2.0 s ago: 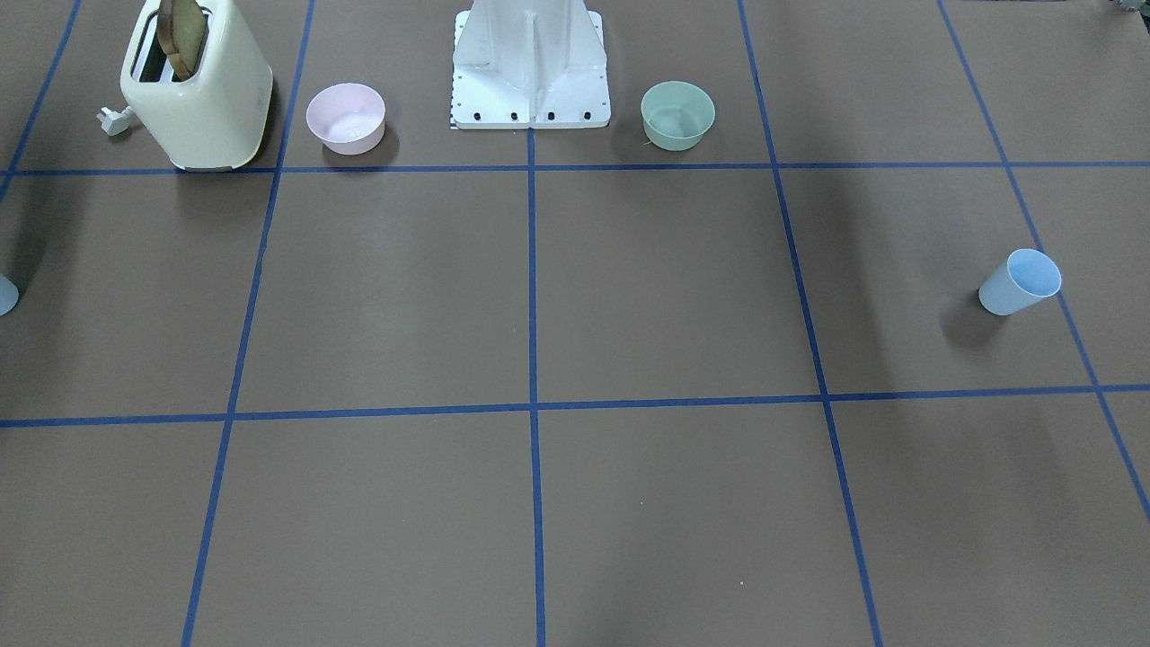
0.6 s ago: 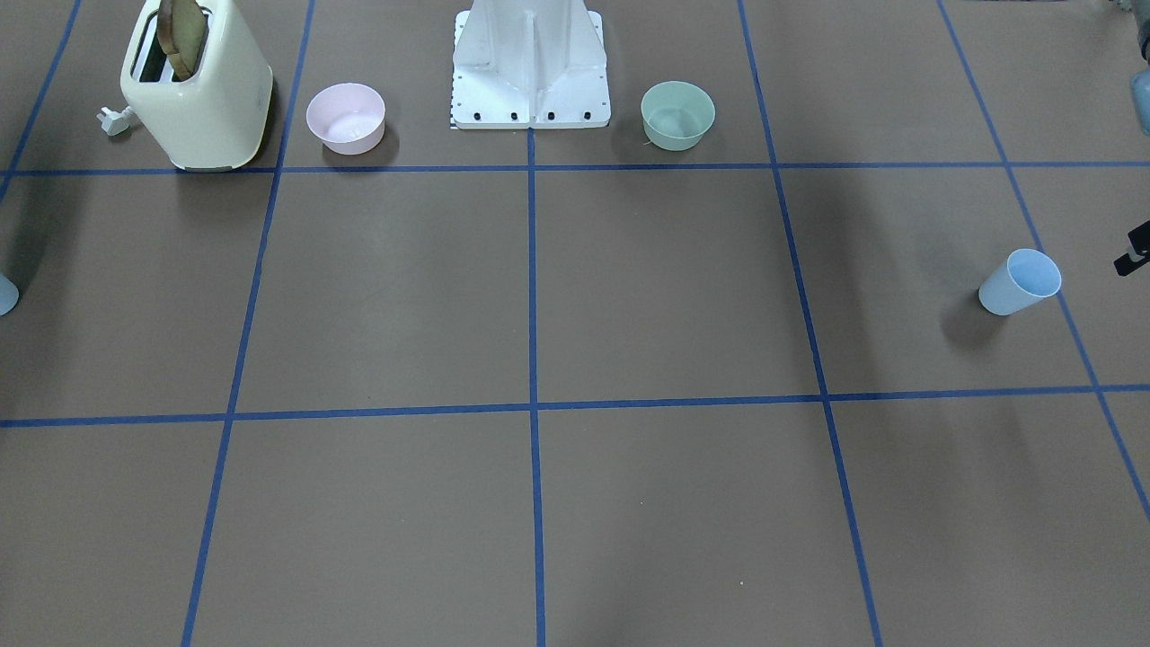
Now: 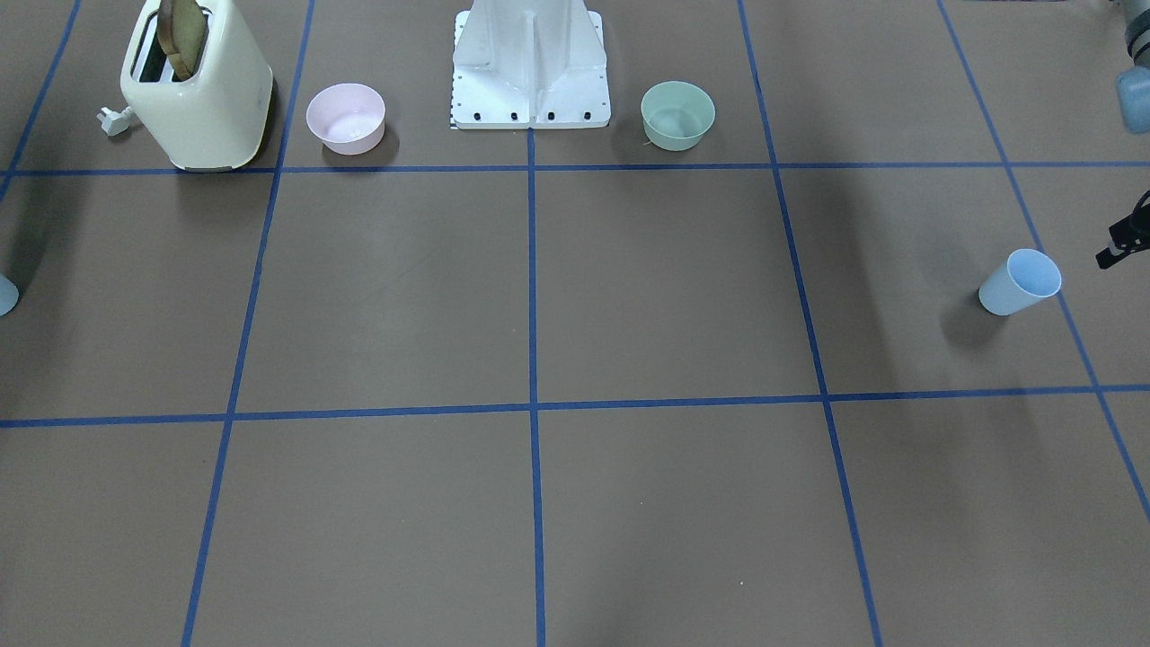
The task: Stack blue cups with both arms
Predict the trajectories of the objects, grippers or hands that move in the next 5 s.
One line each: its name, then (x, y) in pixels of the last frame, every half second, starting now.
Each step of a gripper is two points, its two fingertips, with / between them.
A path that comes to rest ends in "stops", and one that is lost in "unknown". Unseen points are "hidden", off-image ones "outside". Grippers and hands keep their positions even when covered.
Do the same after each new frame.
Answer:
light blue cup: (1019, 282) (1019, 282) (1019, 282) (1019, 282) (1019, 282) (1019, 282) (1014, 277) (996, 275) (954, 274) (829, 278) (703, 282)
robot's left gripper: outside/(1101, 265) (1148, 277)/(1088, 267) (1125, 280)/(1067, 271) (1108, 280)/(1053, 271) (1086, 282)/(1037, 272) (1068, 281)/(1025, 271) (1042, 279)/(1037, 278) (1030, 276)/(1029, 276) (993, 276)/(991, 276) (872, 286)/(871, 286) (726, 274)/(725, 275)

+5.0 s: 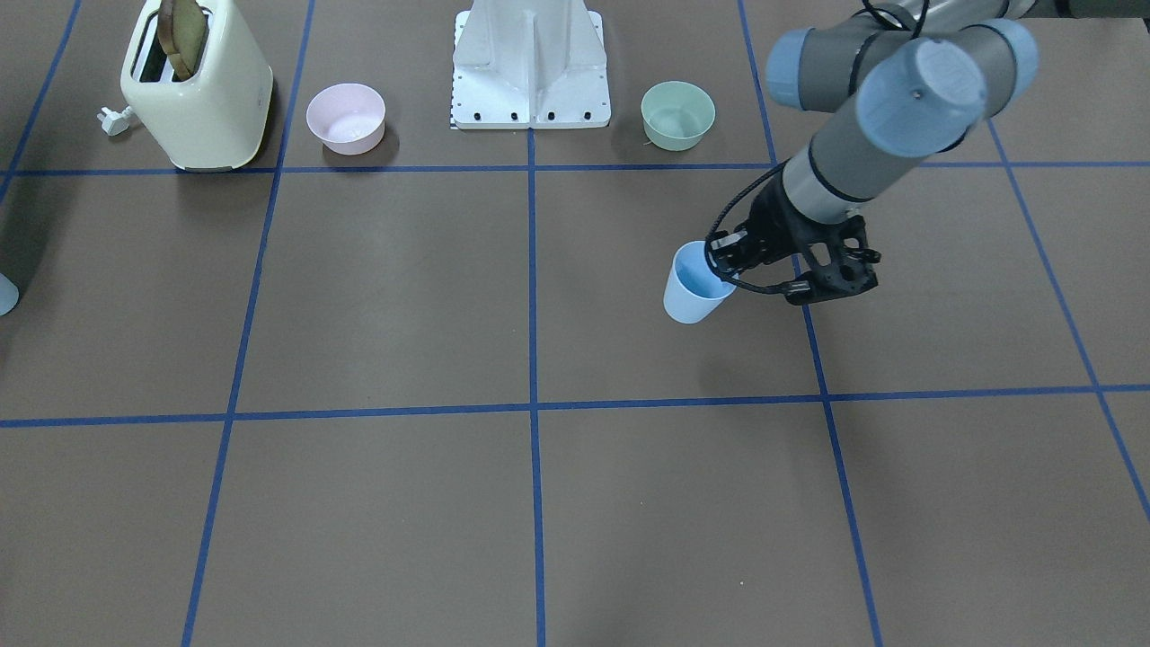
light blue cup: (699, 282) (653, 277) (607, 272) (573, 271) (552, 274) (541, 282) (536, 288) stops
light blue cup: (0, 291) (0, 291) (0, 291) (0, 294) (0, 299) (2, 303) (4, 304) (5, 299) (107, 293) (243, 287) (372, 273)
robot's left gripper: (723, 274)/(721, 274) (645, 265)/(643, 265) (623, 258)/(621, 258) (598, 259)/(596, 259) (575, 262)/(573, 263) (563, 274)/(561, 275) (559, 279)/(558, 279) (561, 278)/(547, 280) (591, 275)/(532, 280) (662, 289)/(600, 292) (767, 317)/(700, 314)
robot's right gripper: outside outside outside outside outside outside outside outside outside (160, 300)/(158, 301) (368, 280)/(366, 280)

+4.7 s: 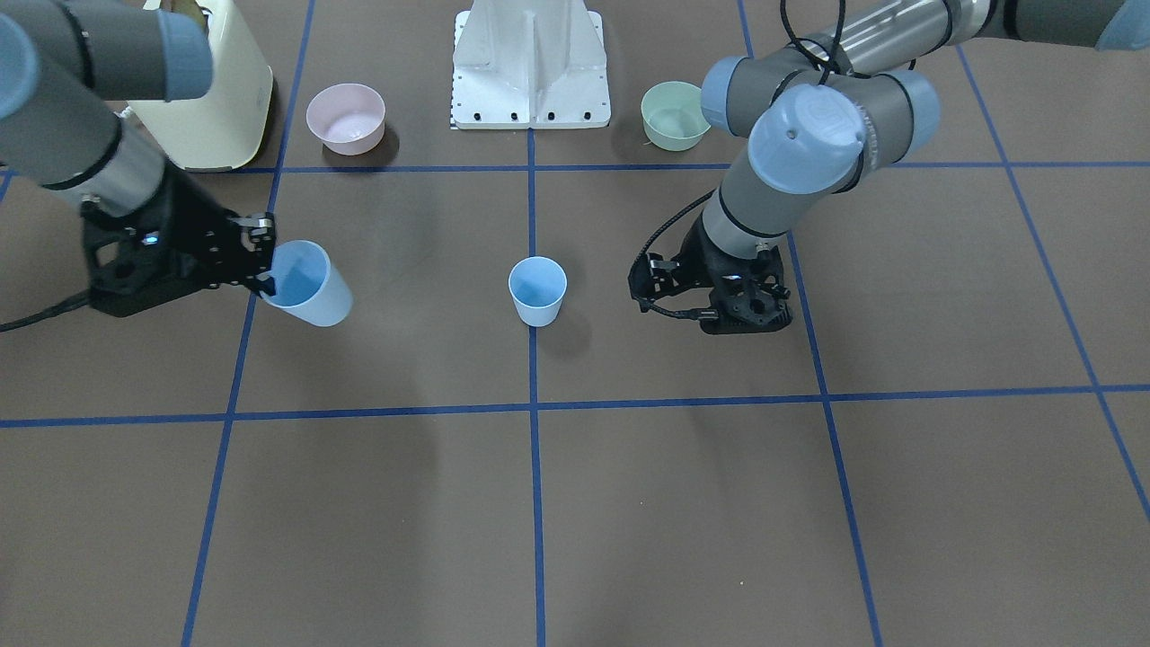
light blue cup: (307, 284) (431, 264) (517, 251) (527, 254) (535, 258) (536, 267) (537, 275) stops
robot's left gripper: (707, 303)/(642, 304) (811, 323)/(743, 319) (869, 331)/(800, 324) (876, 332)/(807, 325) (876, 332)/(808, 325) (877, 332)/(808, 325) (935, 342)/(863, 330) (1046, 348)/(969, 330) (1137, 344)/(1055, 323) outside/(1102, 304) outside/(1138, 281)
robot's right gripper: (267, 291)/(265, 292) (432, 269)/(430, 269) (494, 256)/(492, 257) (505, 259)/(503, 260) (505, 260)/(503, 260) (525, 254)/(483, 263) (509, 261)/(437, 275) (421, 321)/(340, 328) (241, 368)/(146, 376) (54, 361)/outside outside

